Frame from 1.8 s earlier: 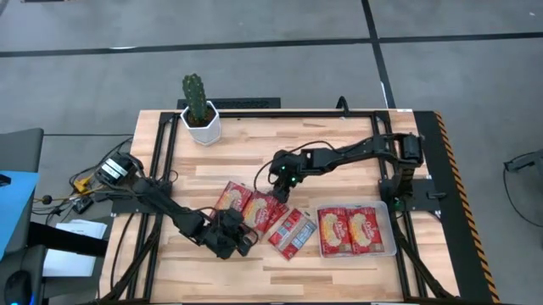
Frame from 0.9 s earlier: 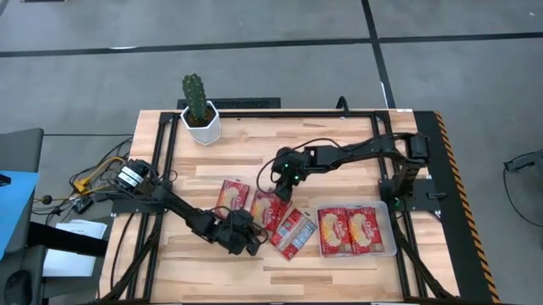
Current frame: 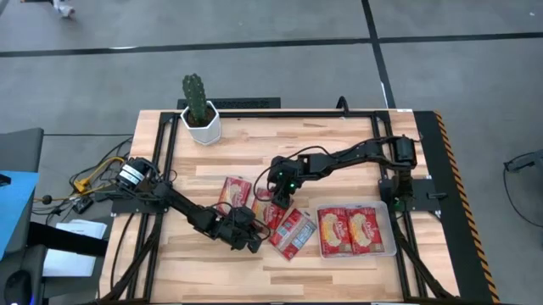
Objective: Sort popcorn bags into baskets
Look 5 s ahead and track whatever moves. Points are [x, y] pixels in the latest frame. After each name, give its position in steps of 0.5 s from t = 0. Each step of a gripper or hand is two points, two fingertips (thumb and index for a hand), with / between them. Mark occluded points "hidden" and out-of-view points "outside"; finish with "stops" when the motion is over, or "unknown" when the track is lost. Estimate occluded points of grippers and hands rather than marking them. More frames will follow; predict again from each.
red popcorn bag: [266, 208] [267, 199] [301, 192] [359, 210] [373, 225] [370, 230] [366, 229] stops
robot's left gripper: [257, 227]/[257, 227] [257, 228]/[257, 228] [258, 225]/[258, 225] [257, 222]/[257, 222] [257, 222]/[257, 222] [257, 221]/[257, 221] [260, 214]/[260, 214] [265, 206]/[265, 206] [270, 215]/[270, 215] [266, 218]/[266, 218] [264, 218]/[264, 218]
robot's right gripper: [271, 206]/[273, 199] [272, 197]/[272, 196] [304, 177]/[304, 176] [370, 199]/[370, 197] [376, 214]/[376, 212] [374, 220]/[374, 216] [367, 216]/[368, 206] [347, 200]/[348, 192] [307, 192]/[312, 183] [294, 188]/[300, 181] [283, 200]/[288, 194]

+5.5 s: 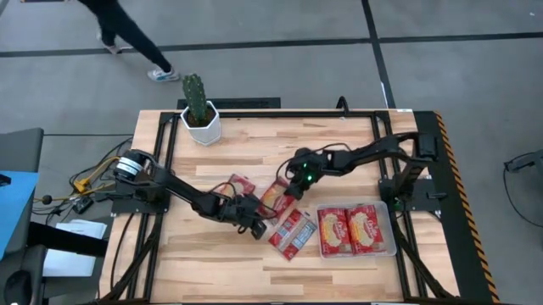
red popcorn bag: [276, 200] [319, 209] [335, 225] [336, 231] stops
red popcorn bag with nutrition label: [293, 234] [293, 234] [293, 234] [293, 234] [293, 234] [293, 234] [293, 234] [292, 223] [288, 218] stops
robot's left gripper: [266, 219]/[266, 219] [262, 207]/[262, 207] [260, 204]/[260, 204] [259, 205]/[259, 205] [267, 216]/[267, 216] [281, 239]/[281, 239] [277, 246]/[277, 246] [268, 224]/[268, 224] [265, 218]/[265, 218] [277, 223]/[277, 223] [271, 225]/[271, 225]
robot's right gripper: [283, 193]/[284, 193] [321, 195]/[321, 194] [347, 215]/[346, 213] [343, 225]/[342, 221] [339, 221]/[337, 210] [332, 210]/[332, 201] [316, 210]/[317, 202] [307, 205]/[311, 196] [301, 191]/[307, 184] stops

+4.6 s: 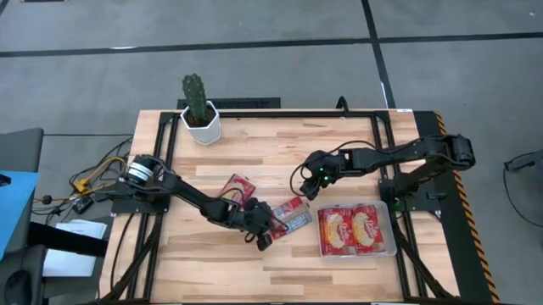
red popcorn bag with nutrition label: [287, 218] [287, 217] [288, 215] [296, 205] [319, 198] [373, 220] [375, 231] [368, 231] stops
robot's left gripper: [276, 225]/[276, 225] [270, 225]/[270, 225] [269, 222]/[269, 222] [272, 224]/[272, 224] [268, 219]/[268, 219] [261, 210]/[261, 210] [258, 206]/[260, 210] [253, 204]/[255, 210] [239, 212]/[241, 215] [230, 210]/[231, 210] [228, 209]/[228, 209]
robot's right gripper: [299, 189]/[305, 183] [299, 192]/[306, 186] [292, 207]/[298, 202] [292, 208]/[292, 207] [322, 192]/[322, 191] [378, 210]/[378, 209] [378, 222]/[377, 219] [369, 229]/[367, 219] [361, 216]/[361, 206] [295, 191]/[296, 184] [259, 181]/[264, 174]

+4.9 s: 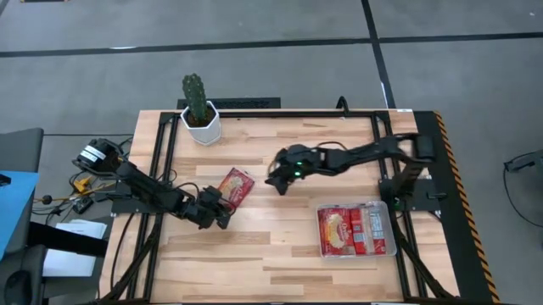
red popcorn bag: [232, 190] [232, 190] [233, 190] [234, 190] [233, 191] [234, 190] [233, 190] [233, 189] [233, 193] [269, 198] [305, 202]
robot's left gripper: [228, 209]/[228, 209] [228, 210]/[228, 210] [227, 210]/[227, 210] [227, 208]/[227, 208] [226, 208]/[226, 208] [226, 208]/[226, 208] [227, 207]/[227, 207] [227, 207]/[227, 207] [230, 209]/[230, 209] [241, 221]/[241, 221] [248, 227]/[248, 227]
robot's right gripper: [265, 182]/[269, 176] [240, 174]/[246, 168] [237, 185]/[242, 178] [241, 173]/[245, 168] [240, 185]/[245, 179] [243, 173]/[246, 168] [241, 179]/[247, 171] [244, 178]/[250, 170] [244, 192]/[247, 186] [245, 185]/[245, 185] [282, 170]/[282, 170]

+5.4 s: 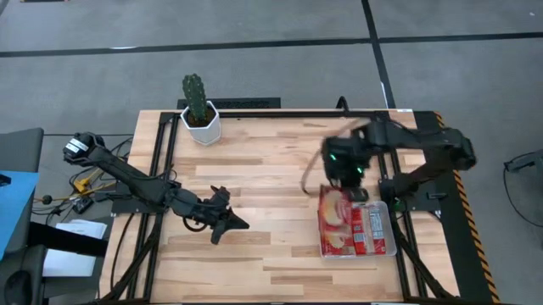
red popcorn bag: [334, 206] [340, 224] [336, 230] stops
robot's left gripper: [249, 225]/[249, 225] [249, 221]/[249, 221] [250, 213]/[250, 213] [249, 200]/[249, 200] [204, 167]/[204, 167] [203, 188]/[203, 188] [210, 191]/[210, 191] stops
robot's right gripper: [340, 190]/[340, 190] [349, 211]/[349, 210] [344, 221]/[342, 213] [347, 203]/[345, 191] [394, 169]/[386, 155] [364, 189]/[355, 176] [350, 192]/[343, 178] [348, 194]/[342, 180] [344, 197]/[339, 184] stops

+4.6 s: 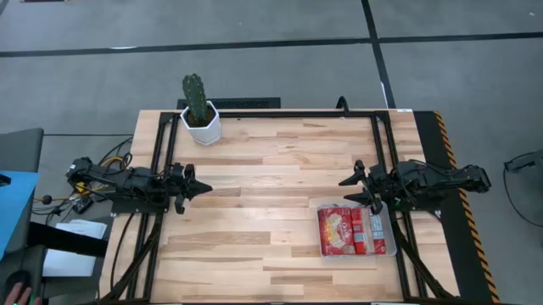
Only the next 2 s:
human hand: [2, 303]/[19, 284] [0, 302]/[5, 284] stops

